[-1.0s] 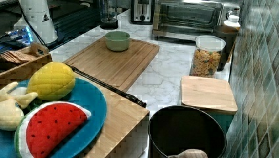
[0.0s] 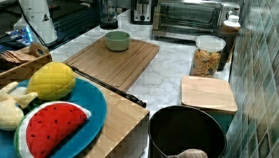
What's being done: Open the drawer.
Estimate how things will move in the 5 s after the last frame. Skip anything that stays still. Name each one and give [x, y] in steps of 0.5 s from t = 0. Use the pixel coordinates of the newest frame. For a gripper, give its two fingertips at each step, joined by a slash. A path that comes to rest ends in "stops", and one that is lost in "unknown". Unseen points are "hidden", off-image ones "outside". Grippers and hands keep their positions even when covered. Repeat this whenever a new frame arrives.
black robot gripper: outside outside outside [111, 55]/[134, 50] [103, 63]/[128, 57] [95, 70]/[121, 65] [87, 78]/[114, 73] [90, 78]/[117, 72] [94, 79]/[121, 74] [98, 84]/[125, 84] [102, 88]/[129, 93]

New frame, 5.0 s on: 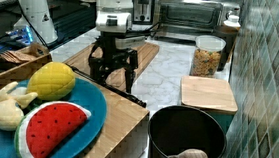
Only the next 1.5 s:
wooden drawer with black handle: [105, 90] [107, 87] [109, 84] [115, 78]
black robot gripper: [102, 88]/[129, 93] [104, 82]/[132, 86] [107, 77]/[134, 78] [117, 68]/[143, 69]

